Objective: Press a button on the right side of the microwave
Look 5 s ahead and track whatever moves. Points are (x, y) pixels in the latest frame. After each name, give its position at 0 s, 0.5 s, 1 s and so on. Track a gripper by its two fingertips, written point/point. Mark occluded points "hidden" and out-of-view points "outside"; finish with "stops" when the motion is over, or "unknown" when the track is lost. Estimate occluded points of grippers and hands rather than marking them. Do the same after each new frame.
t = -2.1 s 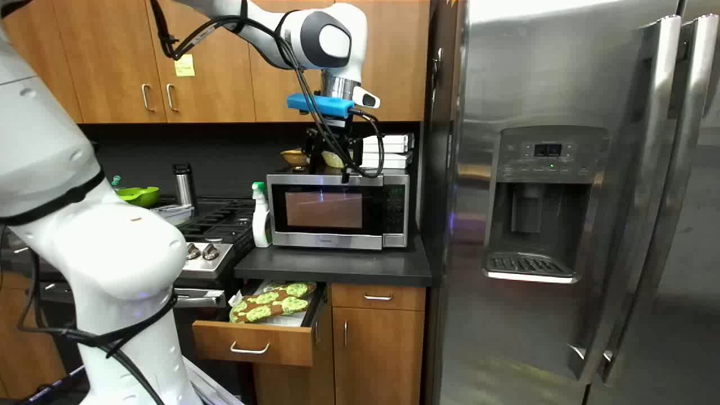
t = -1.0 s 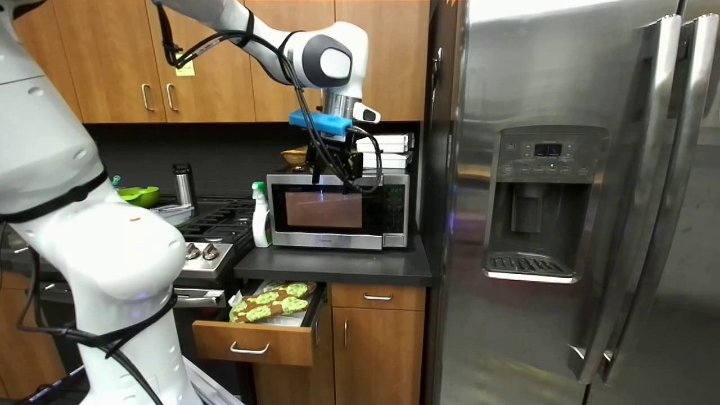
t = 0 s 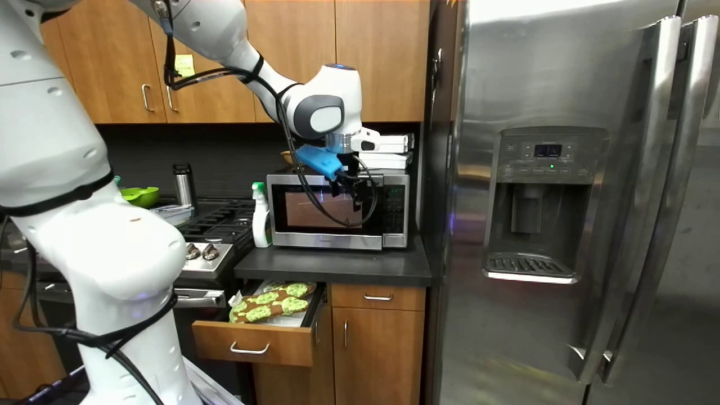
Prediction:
gripper: (357, 210)/(337, 197) (363, 209)/(345, 195) (368, 207)/(352, 192) (372, 207)/(358, 191) stops

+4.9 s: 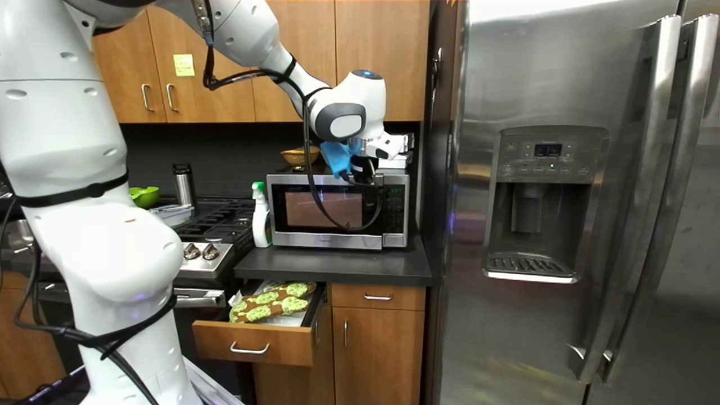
gripper: (368, 210)/(359, 192) (368, 210)/(358, 192) (368, 210)/(358, 192) (370, 211)/(360, 193) (374, 215)/(364, 197) (370, 222)/(363, 202) (376, 221)/(369, 201) (384, 221)/(378, 199) (392, 225)/(387, 202) (398, 235)/(395, 212) (396, 246)/(394, 223)

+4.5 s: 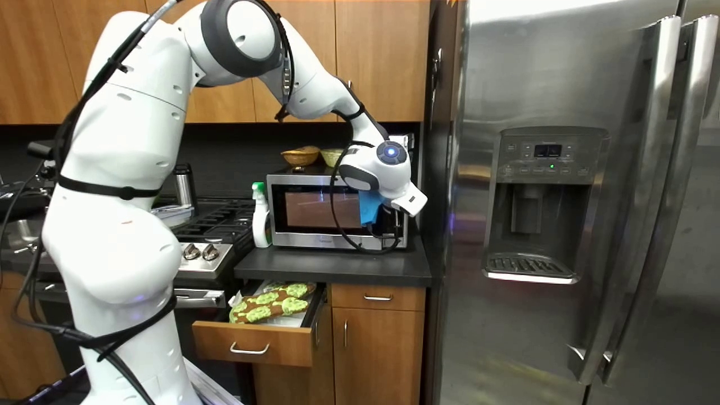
gripper: (397, 234)/(394, 211) (396, 245)/(394, 222) (389, 250)/(389, 227) stops

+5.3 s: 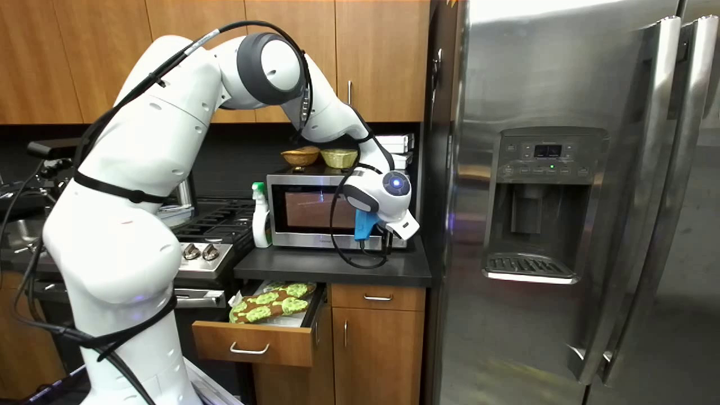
gripper: (385, 250)/(385, 227) (385, 250)/(385, 227) (385, 250)/(385, 227) (384, 251)/(385, 228) (383, 249)/(384, 226) (382, 248)/(383, 226) (381, 247)/(382, 228) (381, 237)/(381, 231) (382, 235)/(382, 235) (384, 234)/(384, 234) (390, 236)/(390, 236)

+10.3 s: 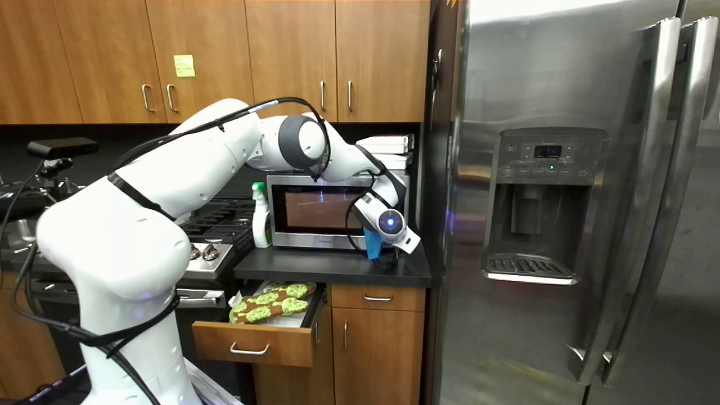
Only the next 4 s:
gripper: (395, 239)/(395, 239) (396, 238)/(396, 238) (394, 243)/(394, 243) (389, 242)/(389, 242) (379, 244)/(379, 244) (369, 246)/(369, 245) (356, 254)/(356, 254) (340, 262)/(340, 261) (326, 268)/(325, 267)

